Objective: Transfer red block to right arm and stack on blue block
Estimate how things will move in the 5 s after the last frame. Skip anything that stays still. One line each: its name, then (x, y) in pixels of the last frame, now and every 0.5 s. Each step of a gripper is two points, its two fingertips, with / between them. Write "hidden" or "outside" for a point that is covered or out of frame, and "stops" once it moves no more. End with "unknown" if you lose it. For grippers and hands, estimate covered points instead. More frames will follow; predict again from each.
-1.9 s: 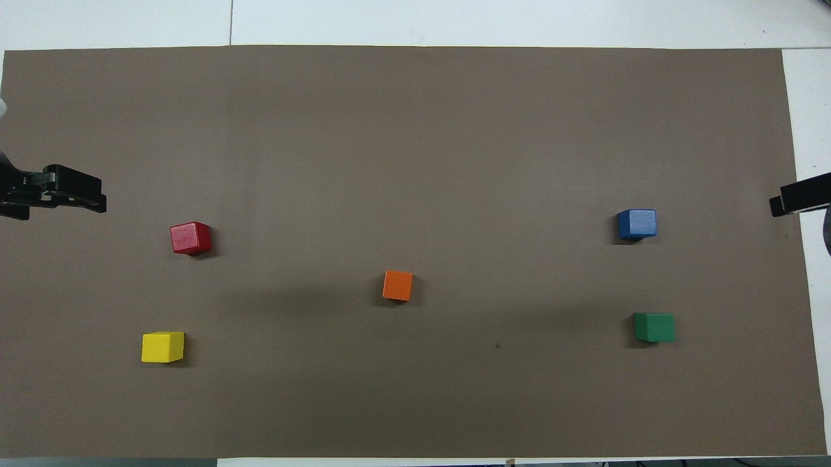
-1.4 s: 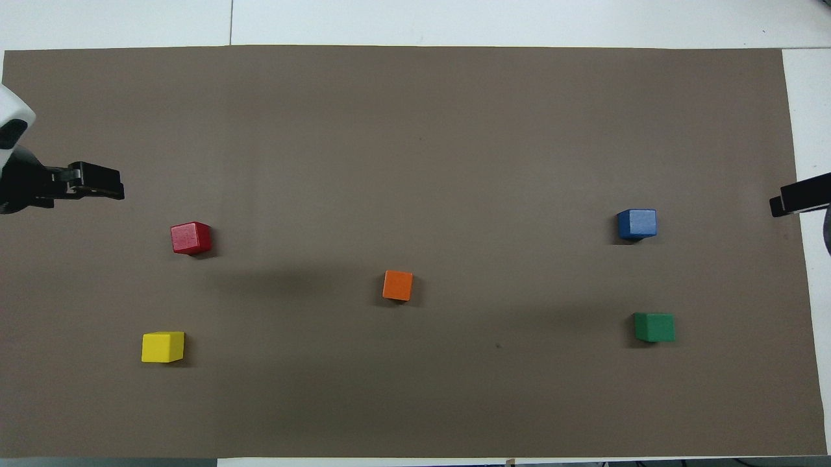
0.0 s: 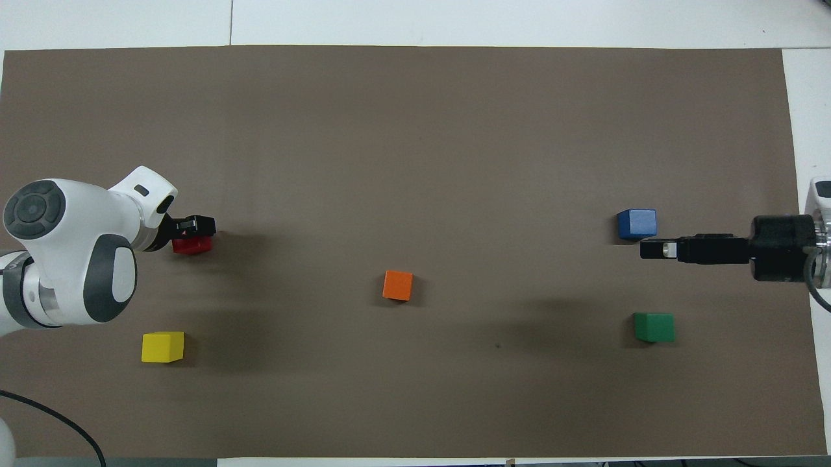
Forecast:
red block: (191, 239) (198, 244) (255, 227) (368, 263) (478, 301) (493, 327) (488, 331) (489, 332) (497, 325) (492, 311) (487, 278)
robot's left gripper: (207, 228)/(162, 236) (211, 234)/(185, 242) (269, 207)/(243, 229) (370, 237)/(359, 278) (481, 276)/(479, 320) (492, 301)/(490, 344) (485, 304)/(484, 347) (486, 308)/(486, 351) (456, 302)/(456, 377) (320, 252)/(311, 323) (127, 194)/(116, 261)
robot's right gripper: (649, 247)/(641, 249) (590, 248)/(606, 251) (556, 265)/(604, 265) (522, 285)/(579, 282) (490, 304)/(552, 296) (465, 318)/(527, 309) (457, 331)/(507, 324) (463, 338)/(503, 333) (474, 334)/(510, 330) (465, 324)/(499, 320) (453, 281)/(474, 274)

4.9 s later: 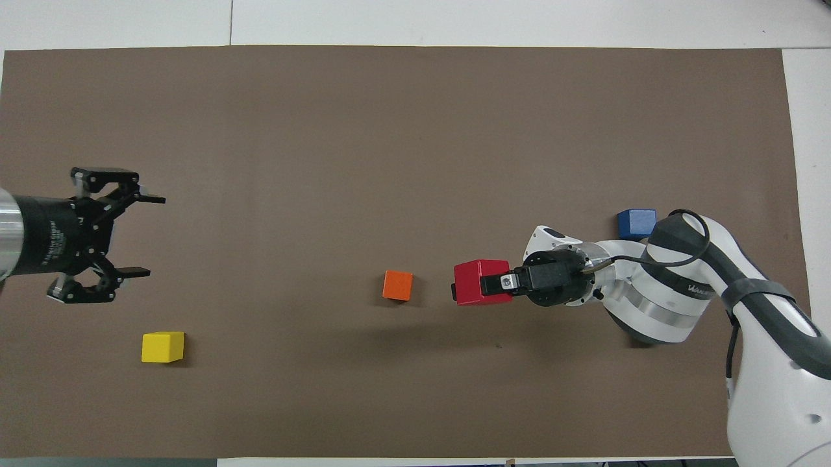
red block: (482, 283) (500, 266) (559, 267) (626, 272) (673, 260) (669, 236) (654, 225) stops
robot's left gripper: (156, 200)/(144, 266) (122, 203)/(75, 250) (99, 179)/(29, 201) (97, 184)/(27, 202) (109, 189)/(38, 206) (120, 198)/(50, 215) (116, 188)/(47, 206) stops
robot's right gripper: (456, 291)/(481, 286) (468, 275)/(478, 267) (534, 284)/(524, 282) (622, 275)/(596, 282) (687, 262)/(654, 269) (672, 236)/(643, 238) (662, 226)/(634, 228) (659, 229)/(631, 231) (663, 230)/(634, 231) (679, 226)/(630, 227) (714, 193)/(659, 196)

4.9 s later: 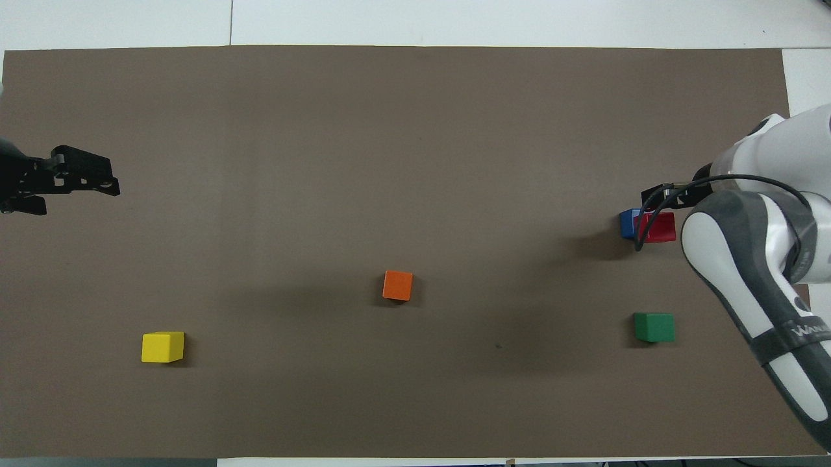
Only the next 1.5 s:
robot's right gripper: (704, 201)/(651, 203) (759, 192)/(696, 197) (813, 213)/(743, 218) (818, 202)/(747, 208)

